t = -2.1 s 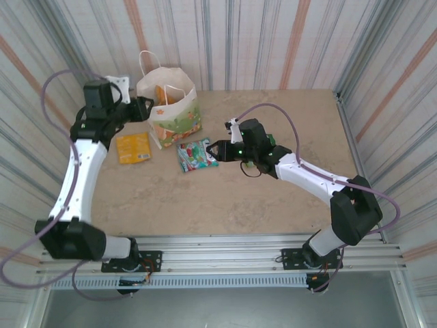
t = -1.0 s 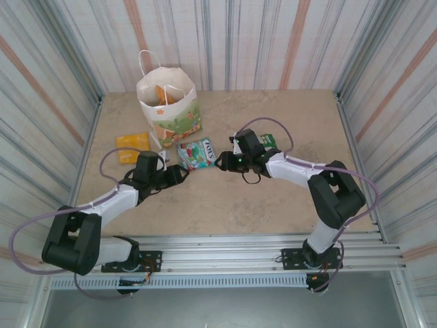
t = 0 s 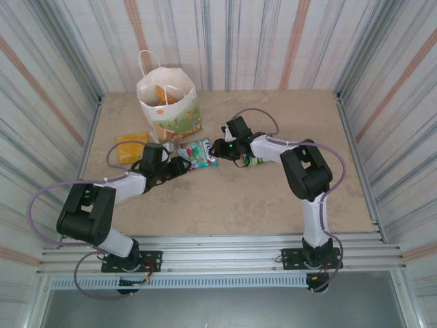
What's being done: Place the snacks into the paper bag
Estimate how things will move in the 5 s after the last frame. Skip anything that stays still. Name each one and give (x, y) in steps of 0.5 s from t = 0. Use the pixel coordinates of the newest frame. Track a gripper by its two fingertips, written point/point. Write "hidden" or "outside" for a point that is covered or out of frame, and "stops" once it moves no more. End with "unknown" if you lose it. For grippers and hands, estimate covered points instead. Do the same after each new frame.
teal candy packet: (197, 155) (197, 155) (196, 155) (199, 157) (206, 152) (207, 143) (206, 139) (191, 103) (173, 68) (164, 68) (165, 83)
robot's left gripper: (181, 168)/(191, 164) (178, 167)/(187, 163) (181, 165)/(189, 161) (182, 164)/(190, 160) (180, 150)/(190, 150) (192, 153)/(200, 154) (196, 149)/(198, 150) (181, 111)/(183, 112) (157, 65)/(159, 64) (155, 71)/(157, 70) (157, 79)/(160, 78)
robot's right gripper: (210, 153)/(220, 155) (206, 151)/(215, 153) (203, 153)/(210, 156) (207, 156)/(208, 156) (214, 152)/(215, 152) (219, 143)/(220, 142) (218, 141)/(219, 140) (220, 139)/(225, 139) (219, 144)/(224, 145) (220, 147)/(225, 148) (219, 149)/(224, 150)

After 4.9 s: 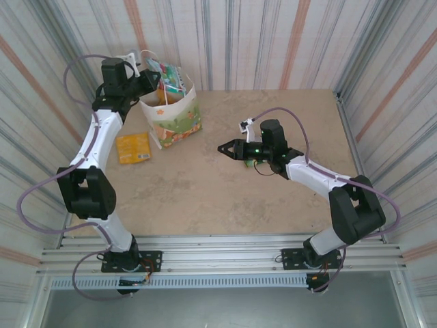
teal candy packet: (165, 77) (165, 99) (166, 99) (166, 99) (166, 99) (166, 99) (166, 99) (166, 99) (166, 99) hidden (166, 99)
green snack packet: (259, 150) (259, 150) (259, 150) (259, 150) (259, 150) (259, 150) (256, 150) (253, 149) (241, 137) (218, 103) (178, 66)
robot's left gripper: (157, 76)/(159, 75) (149, 88)/(160, 84) (141, 129)/(155, 125) (179, 172)/(191, 170) (214, 171)/(226, 170) (232, 165)/(243, 162) (241, 157)/(250, 153) (242, 155)/(243, 154) (233, 141)/(235, 141) (213, 112)/(215, 113) (168, 69)/(170, 69)
robot's right gripper: (219, 149)/(224, 150) (219, 150)/(224, 151) (226, 157)/(233, 158) (251, 156)/(262, 159) (269, 149)/(281, 153) (267, 152)/(278, 157) (263, 153)/(271, 156) (261, 153)/(270, 157) (259, 143)/(268, 147) (243, 149)/(251, 152) (237, 151)/(246, 153)

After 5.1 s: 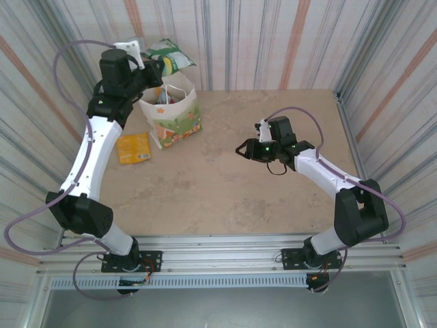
green snack packet: (169, 58) (170, 73) (171, 88) (173, 98) (175, 101) stops
yellow snack packet: (133, 148) (133, 148) (133, 148) (133, 148) (133, 148) (133, 148) (133, 148) (134, 148) (135, 147) (139, 142) (143, 137)
robot's left gripper: (160, 64)/(162, 63) (152, 76)/(154, 75) (159, 89)/(160, 88) (155, 92)/(163, 88) (119, 113)/(133, 107) (116, 153)/(127, 146) (111, 149)/(122, 142) (114, 155)/(124, 148) (123, 153)/(124, 152) (123, 144)/(124, 144) (131, 135)/(132, 135)
robot's right gripper: (236, 151)/(245, 153) (231, 156)/(239, 157) (230, 156)/(238, 157) (230, 156)/(238, 158) (230, 156)/(239, 158) (230, 156)/(238, 158) (229, 159)/(238, 160) (229, 159)/(238, 160) (231, 156)/(239, 159) (231, 157)/(239, 159) (228, 154)/(236, 154)

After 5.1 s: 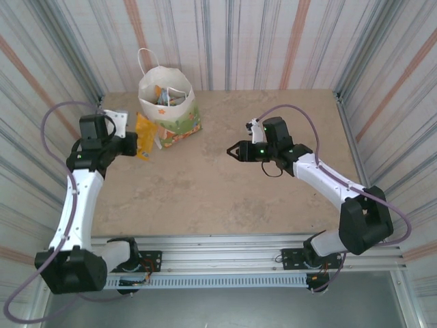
printed paper bag: (170, 107) (170, 107) (170, 107) (170, 107) (170, 107) (170, 108) (185, 126) (204, 146) (211, 152) stops
teal candy packet: (166, 99) (166, 99) (166, 99) (166, 99) hidden hidden hidden (206, 148) (206, 148) (206, 147) hidden
green snack packet: (175, 101) (175, 101) (175, 101) (175, 101) (175, 101) hidden hidden (221, 150) stops
yellow snack packet: (144, 136) (179, 150) (198, 161) (218, 157) (231, 159) (235, 160) (254, 151) (269, 139) (252, 124) (228, 120) (215, 134)
robot's left gripper: (136, 137)/(137, 137) (167, 150)/(167, 150) (183, 156)/(183, 157) (169, 126)/(181, 138) (170, 100)/(182, 111) (181, 108)/(182, 108) (198, 123)/(198, 123) (221, 141)/(225, 149) (184, 126)/(196, 134) (162, 145)/(176, 147) (157, 143)/(171, 144)
robot's right gripper: (228, 152)/(236, 152) (209, 148)/(216, 142) (197, 158)/(201, 153) (222, 150)/(222, 150) (232, 155)/(232, 155) (235, 156)/(235, 156) (255, 145)/(255, 145) (275, 137)/(275, 137) (265, 111)/(265, 111) (217, 116)/(217, 116) (205, 139)/(205, 139)

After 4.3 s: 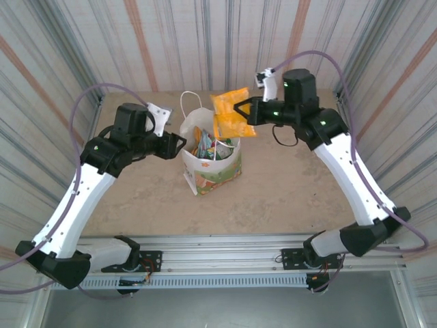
yellow snack packet: (233, 114) (220, 128) (207, 143) (206, 146) (205, 146) (204, 146) (205, 146) (206, 147) (207, 147) (210, 147) (212, 146)
robot's left gripper: (171, 137)/(185, 142) (158, 144)/(172, 145) (160, 142)/(173, 143) (160, 138)/(174, 139) (153, 139)/(170, 140) (162, 139)/(172, 140) (196, 141)/(199, 144) (210, 142)/(215, 145) (215, 146)/(220, 149) (206, 131)/(215, 139) (152, 129)/(174, 137)
robot's right gripper: (235, 108)/(235, 108) (209, 128)/(209, 128) (201, 148)/(201, 148) (210, 140)/(220, 136) (221, 122)/(237, 115) (244, 128)/(259, 124) (242, 136)/(255, 133) (251, 142)/(265, 139) (256, 146)/(269, 144) (257, 143)/(270, 141) (270, 144)/(286, 144)

